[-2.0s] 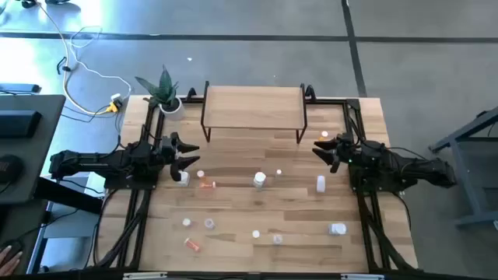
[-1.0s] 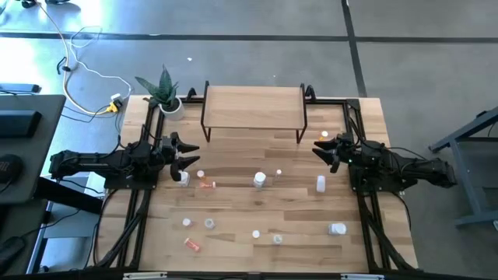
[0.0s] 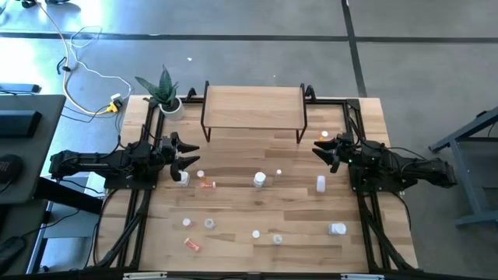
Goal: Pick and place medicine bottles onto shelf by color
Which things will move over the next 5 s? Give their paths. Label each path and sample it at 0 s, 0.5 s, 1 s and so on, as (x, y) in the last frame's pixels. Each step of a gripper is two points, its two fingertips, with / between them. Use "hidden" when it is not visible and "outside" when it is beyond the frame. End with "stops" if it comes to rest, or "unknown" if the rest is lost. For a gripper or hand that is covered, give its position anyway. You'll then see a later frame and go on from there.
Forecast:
robot's left gripper: (200, 149)/(201, 158) (200, 149)/(201, 158) (200, 149)/(201, 157) (200, 147)/(200, 154) (196, 139)/(196, 143) (190, 129)/(190, 136) (198, 142)/(199, 152) (198, 159)/(199, 168) (199, 168)/(200, 178) stops

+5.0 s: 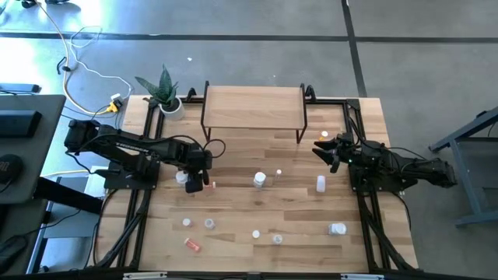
robot's left gripper: (201, 169)/(201, 177) (201, 171)/(201, 176) (205, 165)/(206, 171) (210, 130)/(212, 135) (199, 77)/(203, 82) (208, 72)/(212, 77) (210, 91)/(213, 96) (209, 95)/(213, 99) (212, 98)/(215, 102) (214, 100)/(217, 104) (216, 102)/(219, 107)

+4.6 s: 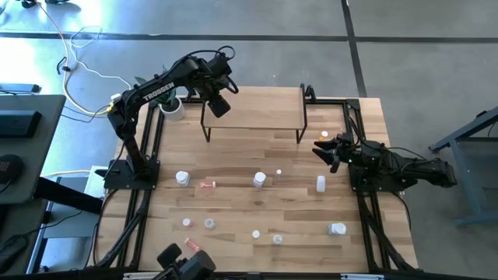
robot's left gripper: (214, 100)/(217, 104) (216, 102)/(219, 106) (215, 102)/(219, 108) (215, 101)/(220, 109) (216, 87)/(222, 95) (227, 99)/(230, 108) (232, 131)/(234, 140) (229, 149)/(232, 158) (222, 151)/(225, 159) stops
robot's right gripper: (312, 149)/(313, 143) (312, 149)/(313, 143) (312, 149)/(313, 143) (312, 149)/(313, 143) (316, 141)/(317, 136) (327, 130)/(328, 123) (314, 130)/(316, 122) (291, 142)/(293, 128) (274, 164)/(274, 151) (262, 183)/(260, 169) (261, 186)/(258, 173)

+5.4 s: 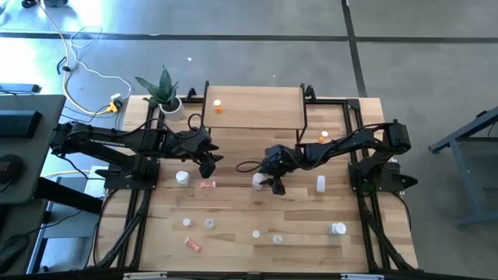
large white medicine bottle: (258, 180) (258, 180) (258, 180) (258, 180) (264, 159) (275, 123) (286, 88) (287, 89) (286, 93) (287, 94) (290, 92)
robot's left gripper: (219, 149)/(223, 157) (219, 149)/(223, 157) (219, 148)/(223, 157) (217, 149)/(222, 157) (217, 149)/(222, 157) (215, 149)/(219, 157) (215, 147)/(219, 155) (214, 145)/(218, 153) (213, 145)/(218, 153) (206, 150)/(211, 158) (182, 161)/(189, 167)
robot's right gripper: (260, 184)/(258, 175) (259, 182)/(258, 173) (256, 184)/(254, 172) (256, 183)/(255, 175) (255, 173)/(255, 165) (264, 132)/(266, 125) (286, 81)/(293, 76) (285, 85)/(292, 81) (286, 89)/(293, 86) (285, 91)/(295, 87) (287, 86)/(299, 81)

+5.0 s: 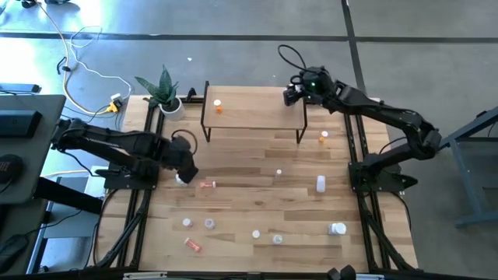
large white medicine bottle: (183, 179) hidden hidden hidden hidden (202, 101) (205, 94) (211, 82) (216, 82) (217, 89) (216, 91)
robot's left gripper: (182, 161)/(189, 167) (177, 169)/(186, 173) (176, 173)/(185, 176) (176, 175)/(185, 179) (184, 170)/(191, 175) (195, 124)/(202, 131) (191, 65)/(198, 73) (205, 71)/(210, 79) (209, 77)/(213, 85) (213, 85)/(216, 92) (212, 84)/(216, 92)

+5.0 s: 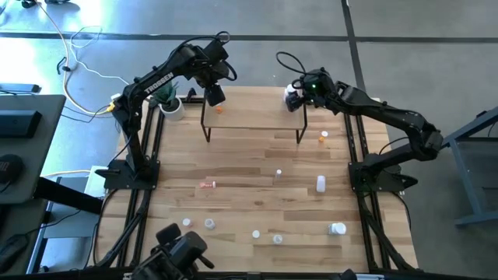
small clear vial with white cap: (279, 175) (279, 175) (279, 175) (279, 175) (279, 175) (279, 175) (279, 175) (279, 175) (279, 175) (278, 165) (278, 149)
robot's left gripper: (212, 84)/(216, 92) (213, 83)/(217, 93) (212, 77)/(217, 87) (223, 107)/(225, 117) (221, 136)/(224, 146) (213, 153)/(216, 164) (212, 156)/(216, 167) stops
robot's right gripper: (289, 94)/(301, 88) (292, 94)/(303, 88) (289, 129)/(295, 119) (291, 157)/(293, 144) (288, 167)/(288, 154) (283, 176)/(281, 163) (279, 176)/(278, 166) (279, 177)/(277, 168) (278, 174)/(278, 171) (280, 166)/(279, 163) (283, 135)/(283, 131)

